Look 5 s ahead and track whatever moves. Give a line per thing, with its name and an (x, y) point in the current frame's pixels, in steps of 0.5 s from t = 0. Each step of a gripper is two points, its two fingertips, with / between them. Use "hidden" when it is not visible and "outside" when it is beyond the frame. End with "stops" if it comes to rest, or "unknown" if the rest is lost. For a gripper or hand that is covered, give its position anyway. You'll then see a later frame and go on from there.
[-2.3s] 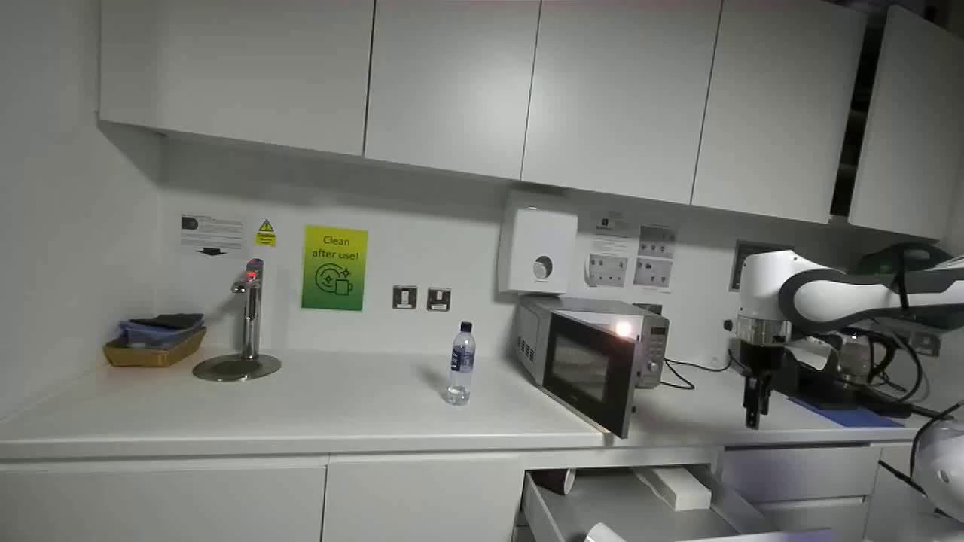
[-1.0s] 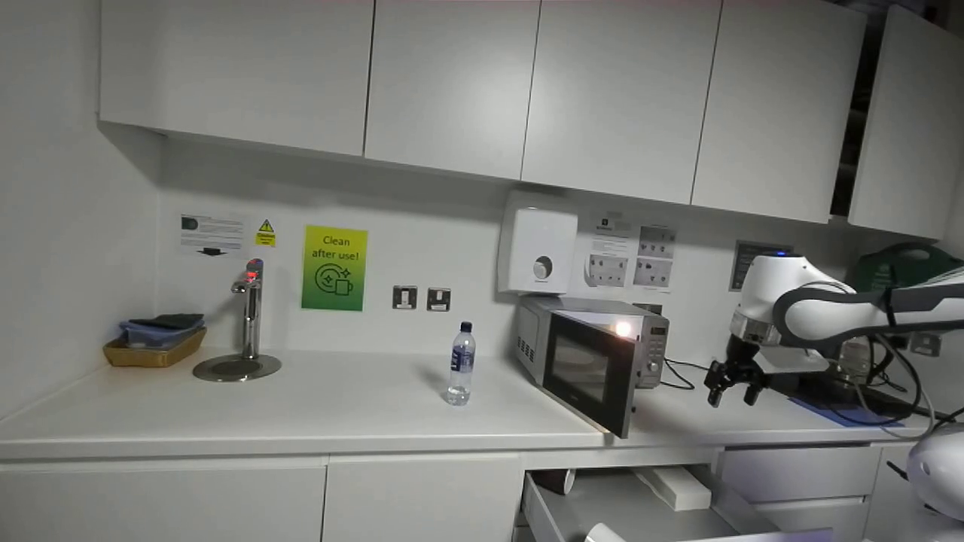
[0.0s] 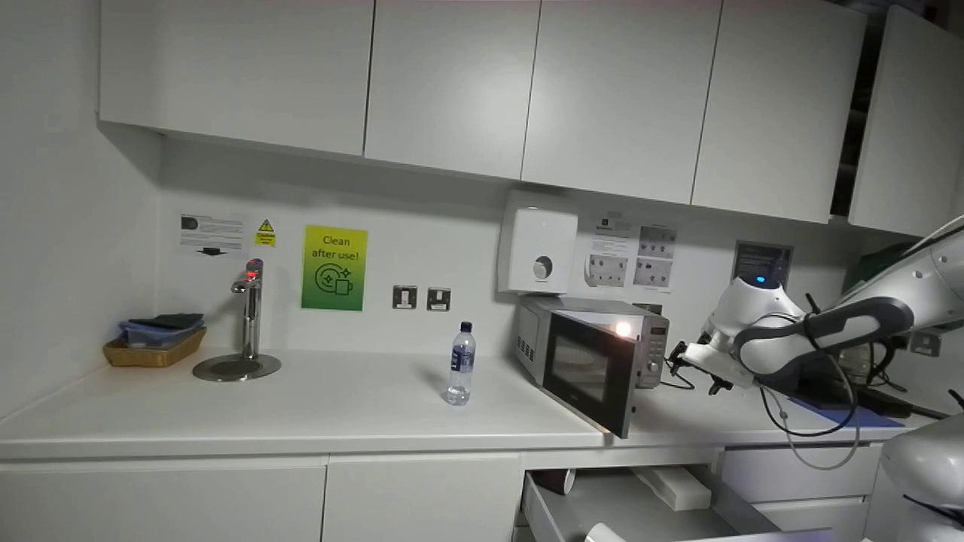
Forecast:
gripper: (707, 391)/(673, 374) (704, 390)/(672, 370) (703, 390)/(672, 370) (695, 401)/(667, 377) (670, 399)/(647, 373) (659, 388)/(640, 361) stops

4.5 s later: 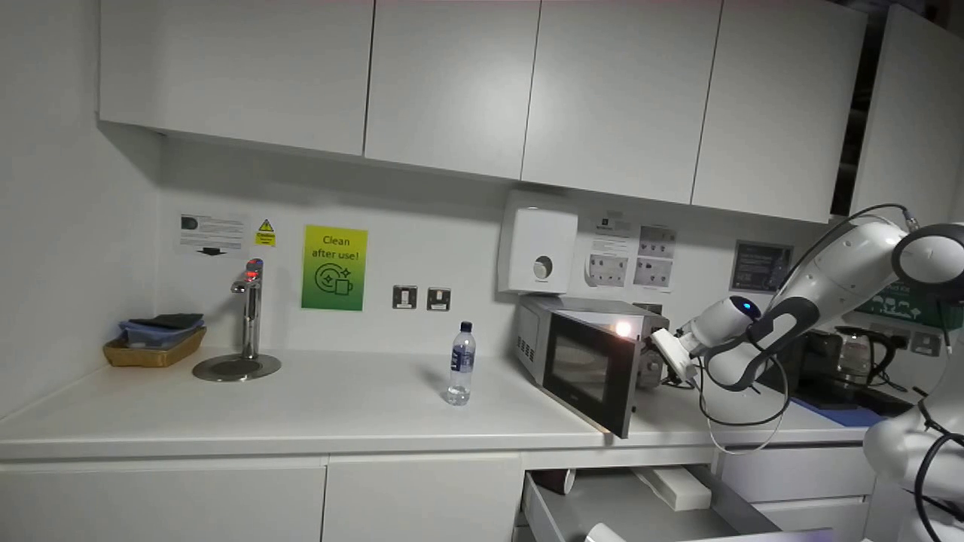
gripper: (659, 380)/(641, 354) (656, 382)/(638, 356) (638, 375)/(623, 348) (626, 360)/(613, 334) (626, 361)/(614, 335) (627, 366)/(615, 340) (627, 372)/(614, 347) (624, 378)/(608, 355) (624, 370)/(606, 350) (624, 363)/(606, 347) (619, 361)/(600, 349)

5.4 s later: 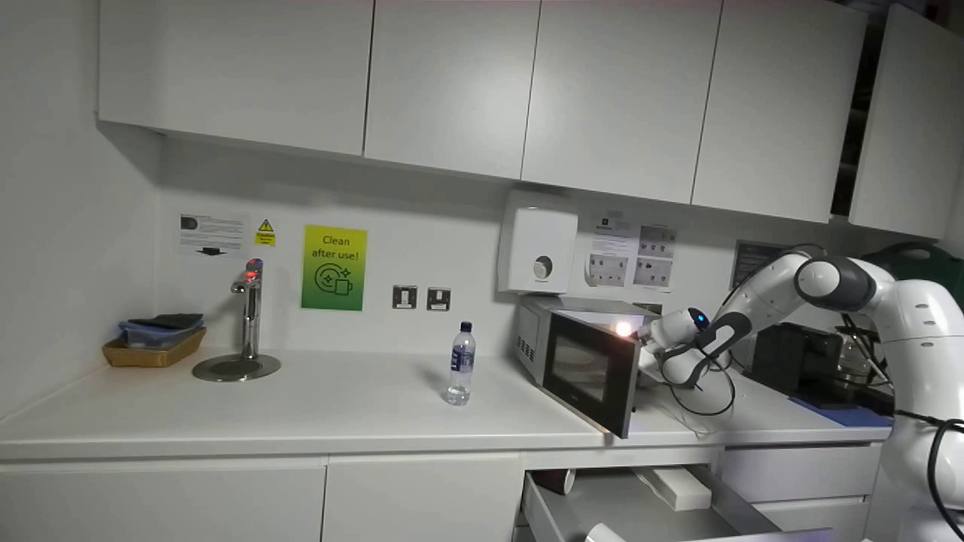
gripper: (616, 362)/(597, 350) (610, 361)/(591, 348) (603, 358)/(585, 343) (602, 364)/(585, 346) stops

